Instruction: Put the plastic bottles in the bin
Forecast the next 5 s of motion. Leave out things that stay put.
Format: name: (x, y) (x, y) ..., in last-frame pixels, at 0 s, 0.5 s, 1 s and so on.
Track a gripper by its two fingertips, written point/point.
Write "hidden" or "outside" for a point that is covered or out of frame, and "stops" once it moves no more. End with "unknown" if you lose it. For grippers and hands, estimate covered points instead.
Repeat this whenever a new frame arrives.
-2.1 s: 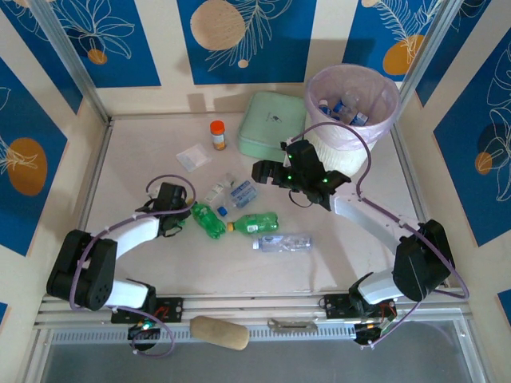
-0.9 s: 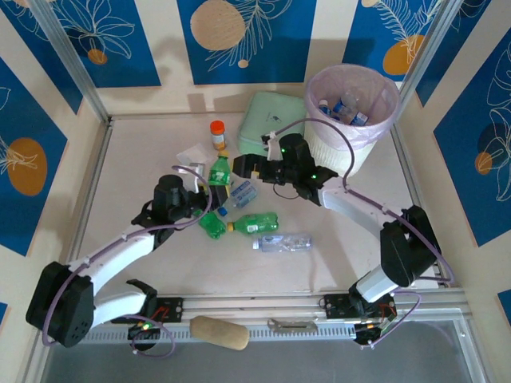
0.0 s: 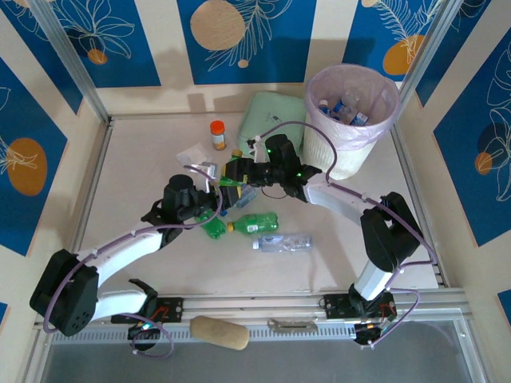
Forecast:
green bottle with yellow cap: (230, 176) (251, 172) (286, 118) (328, 98) (358, 84) (346, 94) (340, 105) (339, 109) stops
robot's left gripper: (227, 185)/(239, 188) (208, 187)/(230, 189) (188, 197)/(212, 190) (192, 202)/(216, 194) (193, 202)/(216, 194) (193, 202)/(216, 194) (192, 202)/(215, 195) (183, 208)/(208, 200) (182, 220)/(206, 208) (194, 229)/(217, 215) (193, 230)/(216, 216)
robot's right gripper: (223, 172)/(234, 175) (244, 163)/(256, 166) (278, 113)/(294, 112) (338, 76)/(357, 77) (352, 77)/(369, 82) (337, 89)/(353, 94) (331, 83)/(354, 90) (307, 94)/(337, 95) (270, 157)/(297, 156) (259, 170)/(284, 172) (260, 170)/(285, 172)

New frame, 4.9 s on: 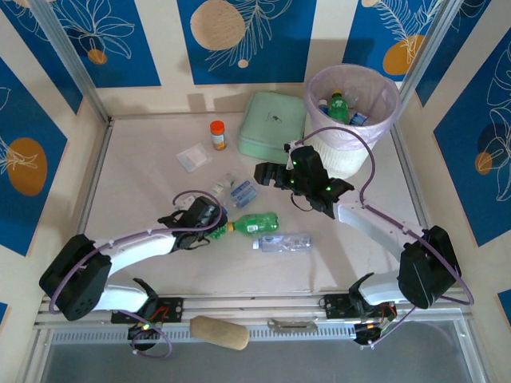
green bottle with yellow cap: (208, 220) (206, 221) (211, 223) (212, 211) (213, 199) (217, 189) (232, 187) (234, 186) (235, 184) (248, 173) (281, 130)
robot's left gripper: (195, 230)/(219, 216) (184, 230)/(208, 217) (193, 230)/(218, 218) (200, 231)/(215, 223) (196, 222)/(209, 216) (213, 198)/(226, 198) (229, 195)/(241, 199) (230, 194)/(242, 197) (229, 192)/(242, 195) (219, 191)/(240, 194) (190, 202)/(214, 194)
robot's right gripper: (260, 170)/(285, 172) (260, 169)/(285, 171) (259, 166)/(284, 168) (260, 166)/(286, 168) (260, 166)/(285, 168) (244, 166)/(265, 167) (227, 177)/(243, 178) (225, 181)/(239, 182) (225, 184)/(236, 184) (241, 172)/(253, 173) (266, 136)/(281, 135)

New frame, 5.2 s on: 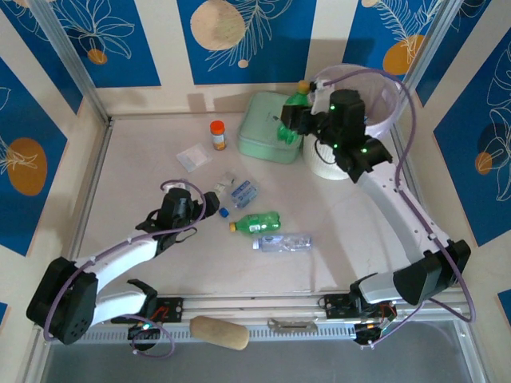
green bottle with yellow cap: (294, 113) (322, 101) (343, 91) (336, 93) (328, 95) stops
clear bottle with white label: (219, 189) (219, 189) (219, 189) (219, 189) (219, 189) (219, 189) (219, 189) (218, 187) (217, 184) (217, 178) (219, 167)
robot's left gripper: (190, 208)/(213, 198) (195, 210)/(217, 200) (194, 207)/(216, 197) (192, 209)/(214, 198) (191, 206)/(213, 197) (199, 189)/(224, 186) (202, 195)/(226, 196) (205, 193)/(226, 195) (204, 196)/(222, 198) (206, 196)/(220, 197) (211, 182)/(223, 183)
robot's right gripper: (286, 108)/(302, 106) (345, 69)/(363, 71) (338, 84)/(353, 88) (330, 79)/(355, 87) (324, 85)/(354, 91) (279, 149)/(306, 148) (272, 158)/(297, 160) (269, 160)/(294, 163) (269, 160)/(294, 163) (268, 160)/(293, 163) (247, 163)/(269, 167)

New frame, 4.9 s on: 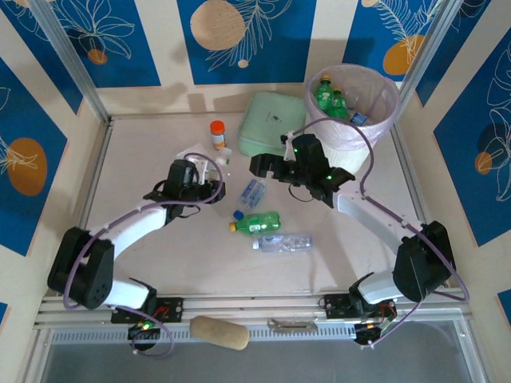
clear bottle with white label: (218, 168) (225, 167) (234, 165) (249, 162) (271, 151) (313, 114) (358, 80) (360, 91) (359, 102) (362, 114) hidden
robot's left gripper: (209, 186)/(222, 187) (220, 184)/(233, 187) (226, 183)/(238, 186) (222, 182)/(242, 186) (195, 192)/(220, 188) (205, 198)/(230, 194) (208, 199)/(233, 196) (208, 200)/(232, 197) (209, 200)/(233, 197) (210, 197)/(234, 194) (218, 195)/(241, 194)
robot's right gripper: (253, 164)/(277, 167) (227, 165)/(247, 169) (224, 171)/(238, 174) (229, 171)/(241, 173) (259, 157)/(273, 158) (306, 112)/(322, 113) (352, 74)/(370, 78) (355, 92)/(371, 98) (348, 96)/(367, 105) (353, 85)/(377, 96) (311, 126)/(339, 130)

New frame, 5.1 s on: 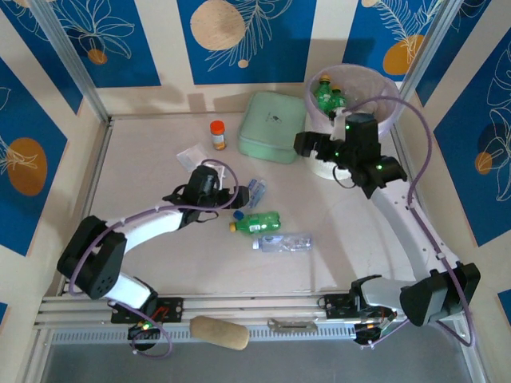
clear bottle with blue cap and label: (251, 197) (251, 197) (251, 196) (248, 193) (247, 187) (247, 179) (249, 177) (251, 179) (253, 180) (260, 171) (295, 135)
robot's left gripper: (222, 193)/(245, 193) (231, 194)/(254, 199) (236, 198)/(256, 204) (237, 199)/(252, 203) (236, 197)/(249, 201) (240, 185)/(252, 189) (246, 182)/(257, 185) (249, 183)/(259, 187) (246, 184)/(262, 189) (222, 184)/(244, 187) (198, 195)/(219, 187)
robot's right gripper: (300, 139)/(328, 141) (285, 163)/(309, 167) (280, 161)/(304, 167) (280, 161)/(304, 168) (277, 163)/(300, 171) (258, 161)/(278, 168) (244, 166)/(263, 171) (244, 167)/(258, 171) (246, 167)/(257, 170) (253, 163)/(264, 166) (291, 114)/(303, 116)

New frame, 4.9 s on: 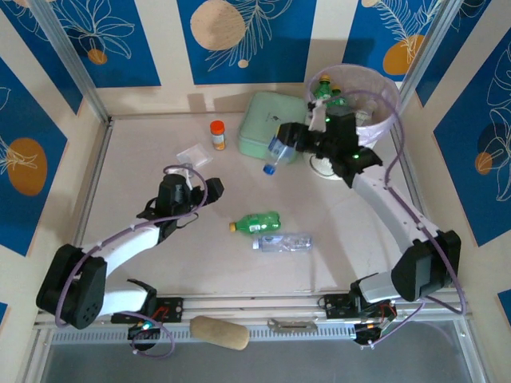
clear bottle with blue cap and label: (283, 146) (340, 89) (368, 93) (354, 105) (347, 109) stops
robot's left gripper: (198, 190)/(219, 183) (202, 197)/(222, 188) (205, 198)/(224, 189) (204, 201)/(223, 191) (204, 201)/(223, 192) (203, 201)/(222, 191) (195, 198)/(215, 188) (184, 197)/(204, 186) (179, 197)/(200, 185) stops
robot's right gripper: (279, 131)/(291, 133) (339, 75)/(355, 77) (369, 76)/(385, 81) (355, 91)/(368, 97) (359, 68)/(383, 78) (324, 101)/(351, 104) (271, 179)/(295, 171) (248, 227)/(267, 205) (252, 233)/(265, 209) (254, 226)/(267, 202) (254, 225)/(265, 205)

